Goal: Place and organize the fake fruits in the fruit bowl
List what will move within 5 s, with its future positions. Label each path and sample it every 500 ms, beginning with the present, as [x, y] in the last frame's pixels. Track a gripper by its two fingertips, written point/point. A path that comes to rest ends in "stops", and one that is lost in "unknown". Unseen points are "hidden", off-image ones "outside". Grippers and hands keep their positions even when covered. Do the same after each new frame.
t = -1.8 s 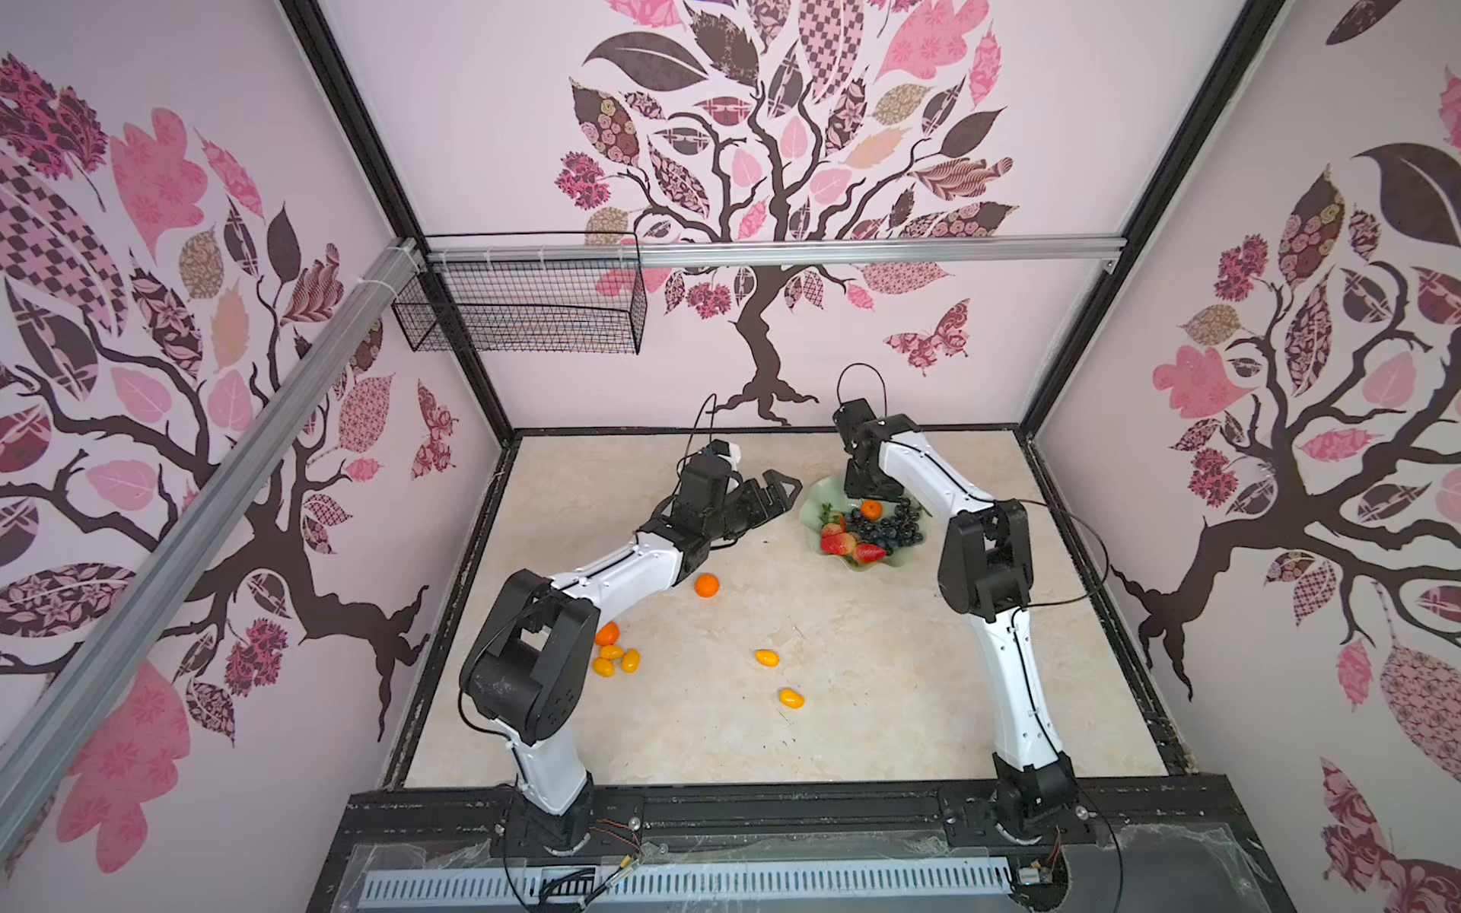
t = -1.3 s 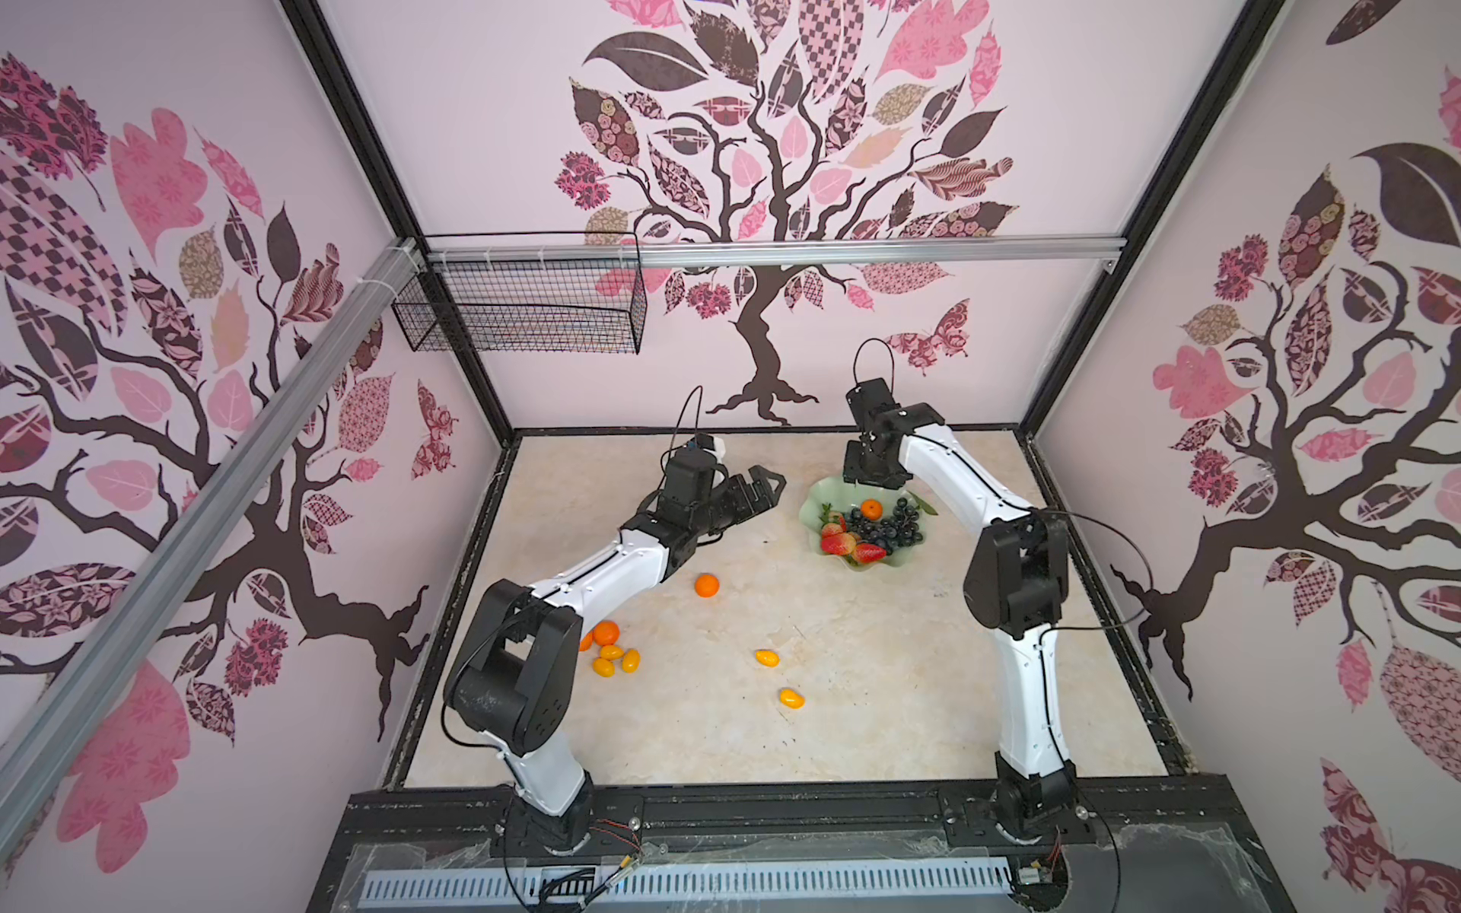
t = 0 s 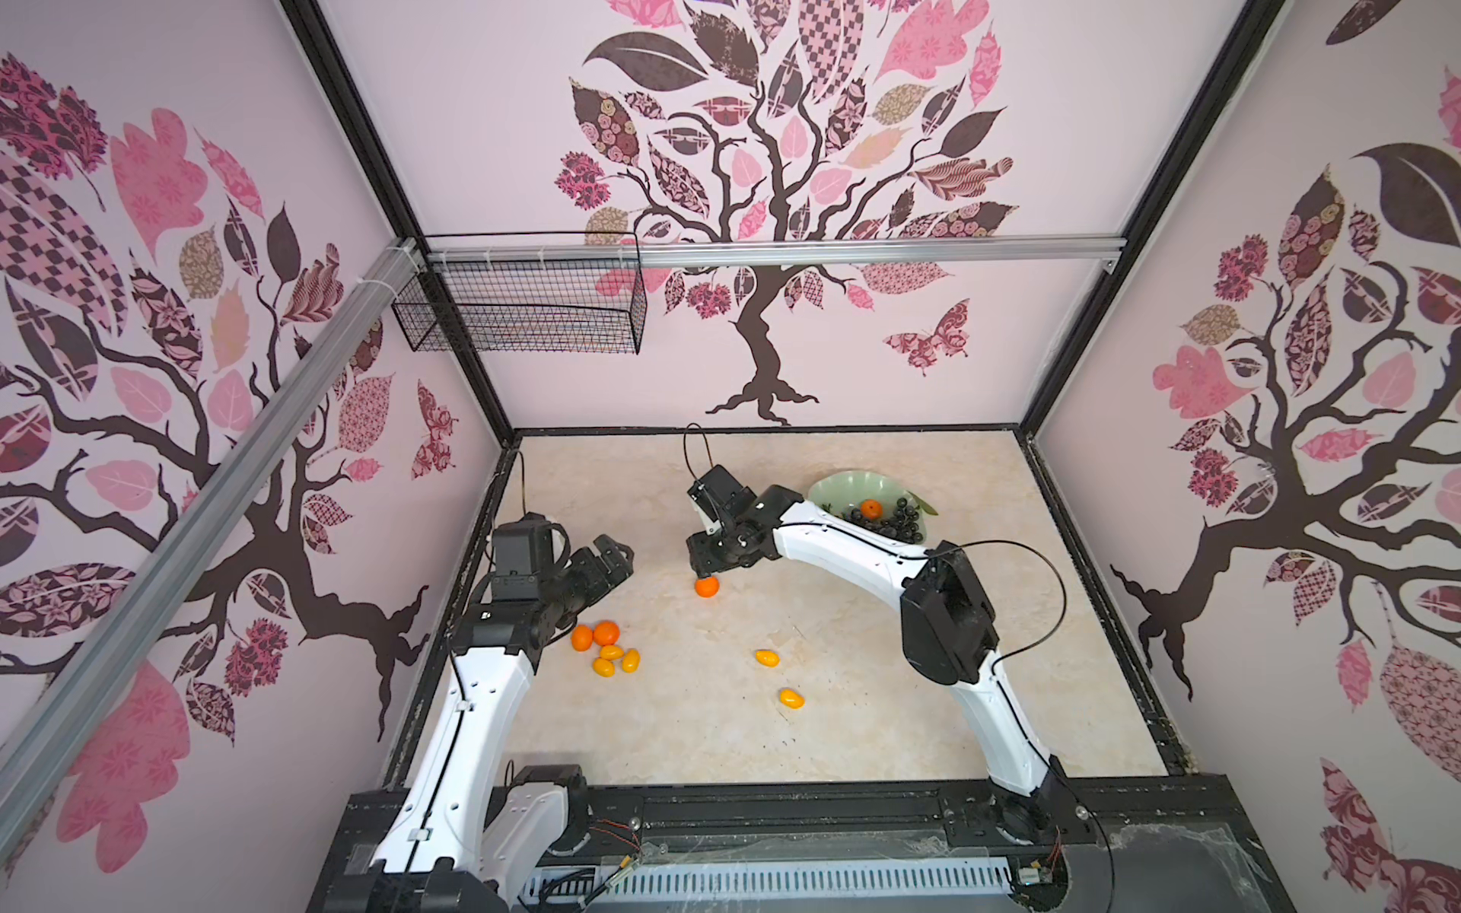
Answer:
round orange: [708, 584] [706, 588] [709, 587] [710, 588] [727, 579] [760, 555] hidden hidden hidden hidden [849, 498]
robot's left gripper: [587, 588]/[632, 553] [591, 600]/[634, 565] [592, 600]/[635, 566] [594, 601]/[636, 568] [605, 585]/[648, 557] [660, 557]/[706, 539] [735, 526]/[785, 518] [760, 495]/[809, 487] [743, 485]/[782, 461] [769, 500]/[807, 477] [776, 509]/[816, 486]
robot's right gripper: [691, 566]/[719, 558] [686, 585]/[714, 574] [693, 592]/[717, 582] [695, 591]/[716, 583] [696, 595]/[716, 589] [766, 547]/[785, 548] [814, 526]/[833, 529] [850, 497]/[869, 501] stops

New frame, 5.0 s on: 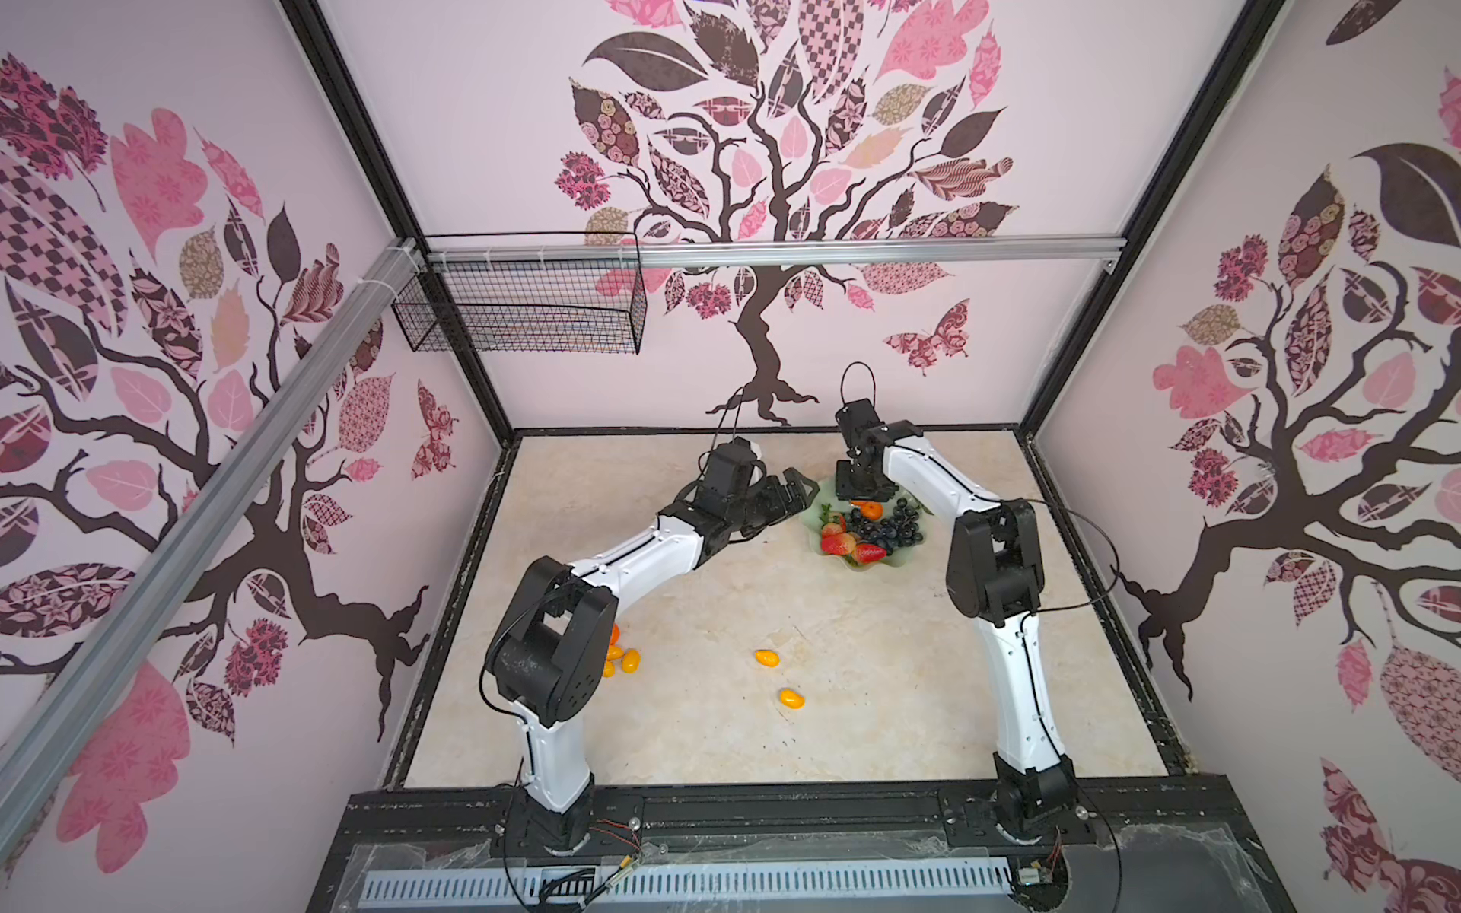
pale green fruit bowl: [861, 518] [861, 518] [861, 518] [861, 518] [857, 519] [843, 522] [822, 527] [794, 537] [781, 543] stops
round orange: [849, 498] [849, 499] [849, 500] [849, 500] [845, 501] [827, 505] [801, 511] [769, 525] [753, 534] stops
robot's left gripper: [776, 509]/[816, 486] [774, 511]/[815, 492] [796, 520]/[842, 513] [798, 521]/[845, 518] [797, 521]/[844, 518] [770, 502]/[817, 496] [744, 495]/[791, 485] [729, 493]/[776, 481] [699, 487]/[746, 470] [659, 497]/[719, 488] [607, 591]/[670, 577]
robot's right gripper: [847, 493]/[870, 494] [848, 487]/[873, 488] [921, 480]/[945, 489] [926, 503]/[944, 511] [919, 513]/[936, 521] [903, 509]/[919, 518] [873, 508]/[888, 515] [840, 509]/[856, 515] [835, 506]/[855, 510] [871, 519]/[894, 525] [799, 585]/[823, 584]

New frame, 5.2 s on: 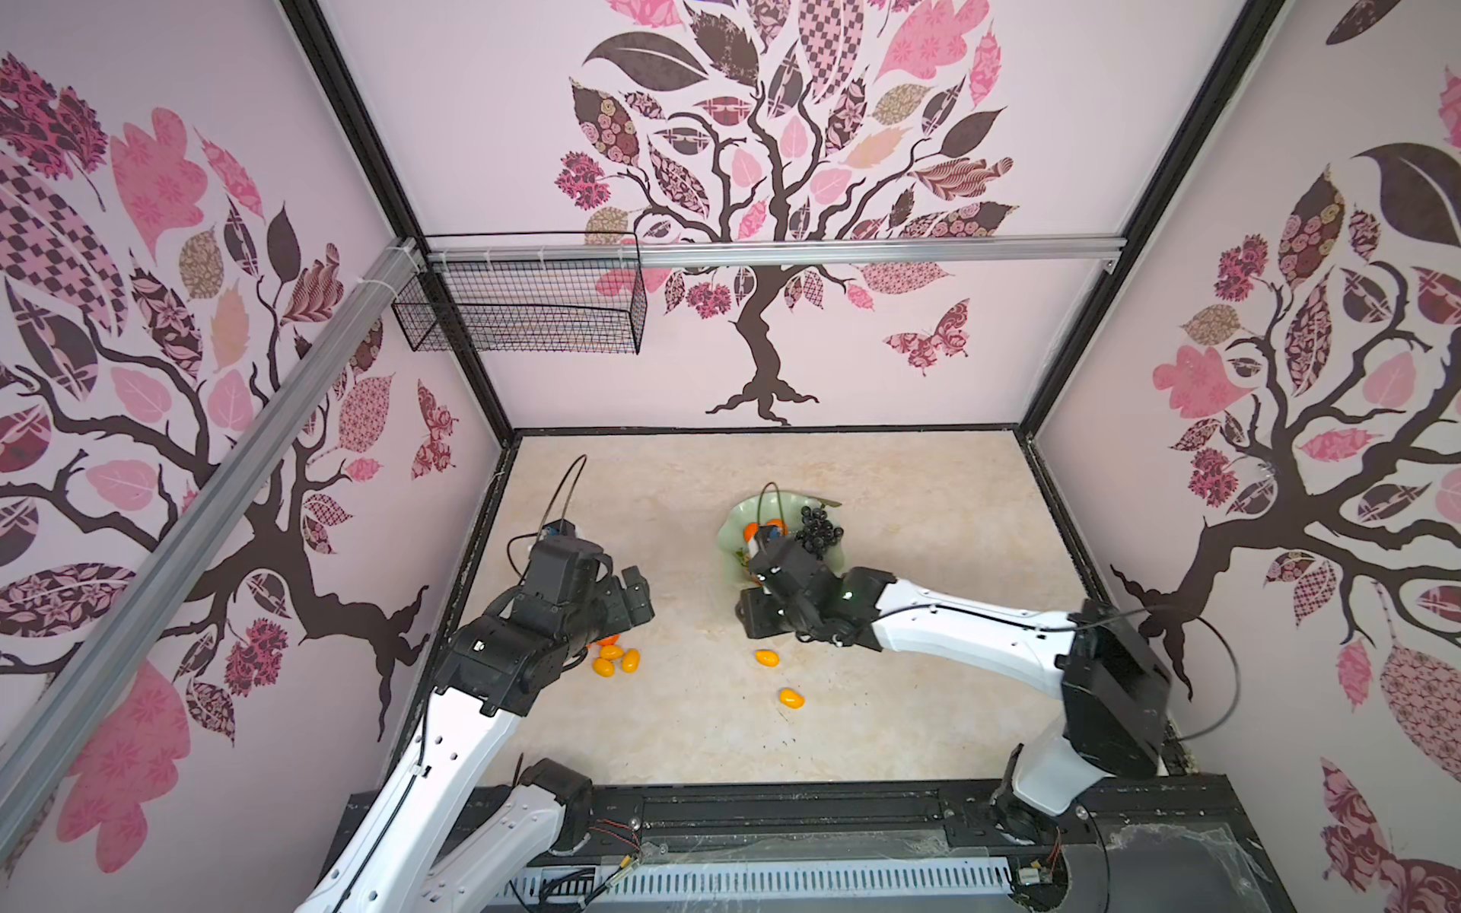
round orange: [607, 632] [607, 632] [607, 632] [607, 632] [605, 634] [605, 635] [605, 633] [623, 613] [671, 579] [741, 532] hidden
robot's left gripper: [582, 608]/[646, 586] [531, 629]/[585, 584] [506, 635]/[557, 583] [512, 629]/[562, 578] [518, 625]/[566, 574] [520, 625]/[568, 575] [525, 626]/[572, 577] [547, 619]/[592, 574] [589, 597]/[635, 562] [656, 571]/[703, 548] [694, 521]/[738, 503]
robot's right gripper: [738, 611]/[762, 606] [624, 616]/[646, 610] [595, 619]/[617, 614] [593, 628]/[618, 621] [591, 635]/[617, 629] [590, 639]/[613, 633] [593, 635]/[612, 631] [615, 615]/[633, 613] [659, 576]/[676, 576] [738, 528]/[755, 531] [763, 492]/[780, 494]

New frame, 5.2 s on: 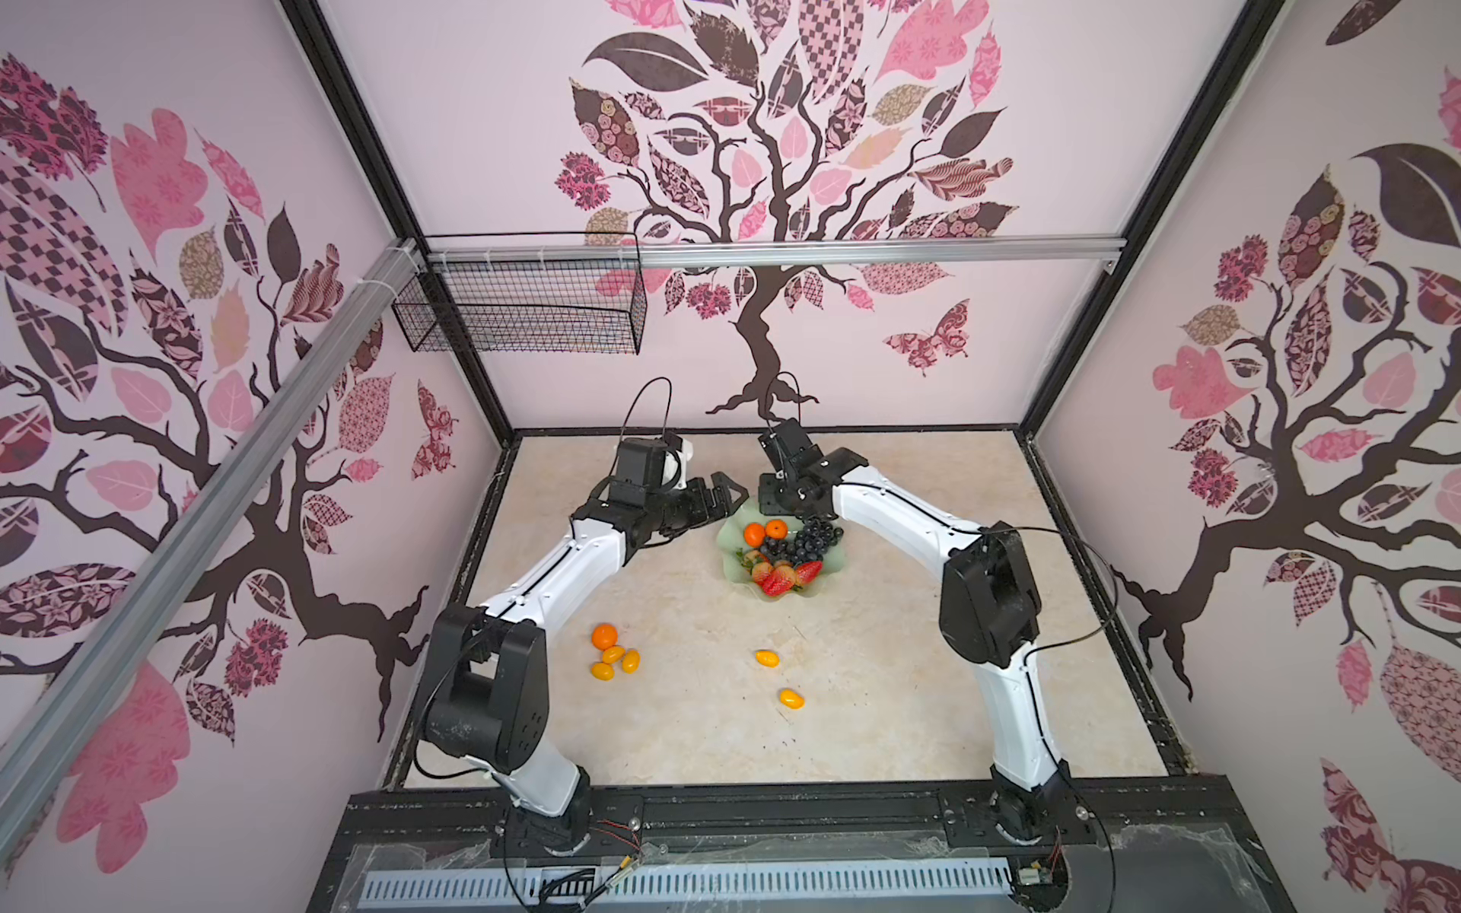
robot's left gripper: [704, 510]/[744, 493] [706, 507]/[743, 487] [706, 508]/[743, 489] [671, 500]/[720, 485] [617, 556]/[675, 538] [551, 609]/[609, 576] [502, 633]/[556, 585] [489, 644]/[544, 594] stops
robot's right gripper: [767, 499]/[784, 500] [778, 506]/[797, 505] [780, 509]/[800, 507] [767, 511]/[789, 510] [729, 534]/[755, 531] [672, 571]/[700, 565] [615, 597]/[644, 588] [595, 618]/[624, 608] [586, 634]/[616, 625] [583, 643]/[613, 634] [588, 647]/[614, 636]

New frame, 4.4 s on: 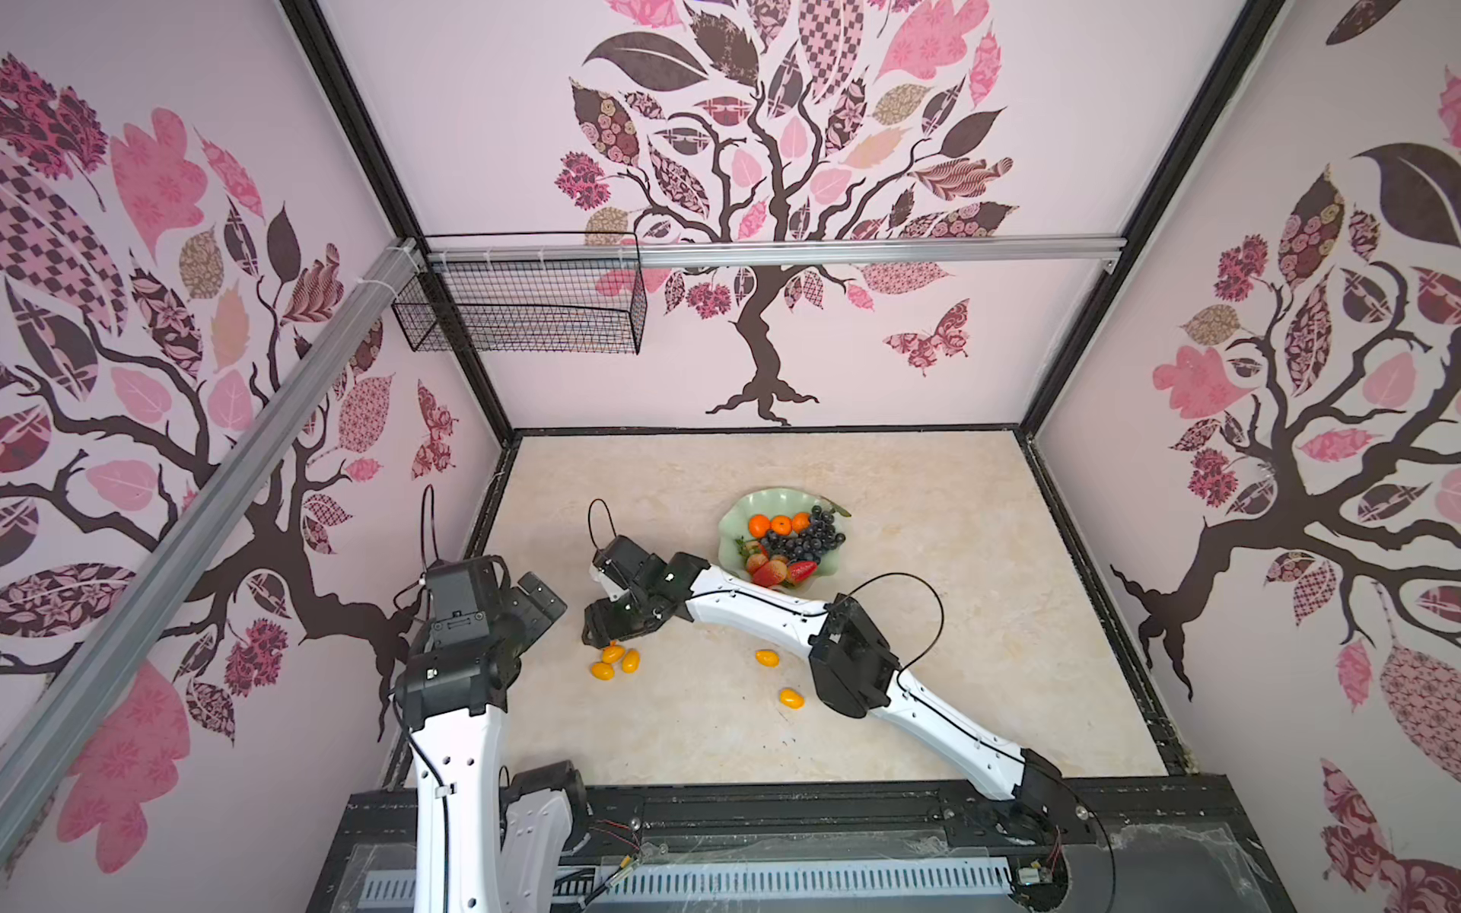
robot's left gripper: [491, 645]/[545, 594] [492, 644]/[545, 594] [493, 643]/[546, 593] [501, 640]/[554, 591] [549, 606]/[602, 571] [623, 573]/[676, 554] [670, 521]/[719, 503] [685, 505]/[731, 489] [664, 502]/[701, 477] [674, 514]/[708, 487] [699, 518]/[734, 496]
robot's right gripper: [583, 643]/[612, 634] [587, 647]/[614, 636] [593, 645]/[614, 636] [599, 637]/[618, 630] [654, 567]/[673, 564] [702, 561]/[722, 559] [758, 543]/[777, 544] [769, 520]/[788, 521] [763, 504]/[782, 506] [765, 498]/[784, 499] [774, 499]/[793, 499]

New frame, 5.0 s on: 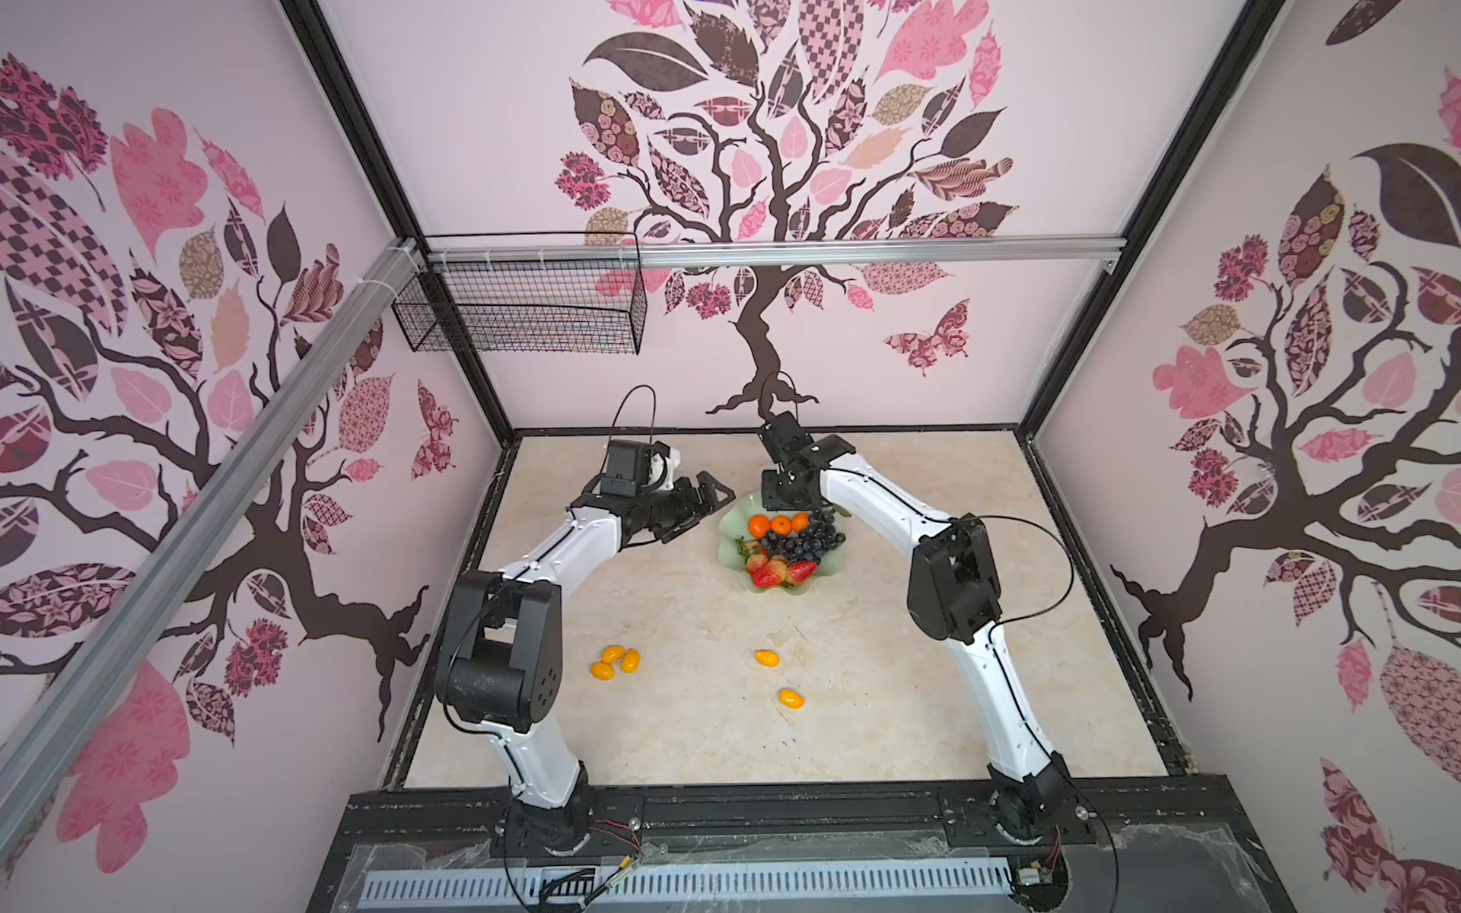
robot's left gripper: [696, 518]/[731, 494] [701, 523]/[737, 500] [699, 518]/[736, 496] [688, 503]/[732, 486] [710, 585]/[762, 578] [690, 659]/[743, 655] [679, 673]/[732, 665] [678, 673]/[732, 665] [678, 672]/[732, 664] [681, 669]/[735, 662] [698, 625]/[755, 626]
robot's right gripper: [773, 499]/[792, 499] [777, 501]/[800, 501] [770, 484]/[795, 485] [782, 508]/[808, 508] [806, 592]/[832, 589] [792, 660]/[813, 650] [771, 696]/[789, 682] [778, 699]/[796, 685] [780, 708]/[795, 695] [784, 706]/[794, 697] [789, 682]/[799, 677]

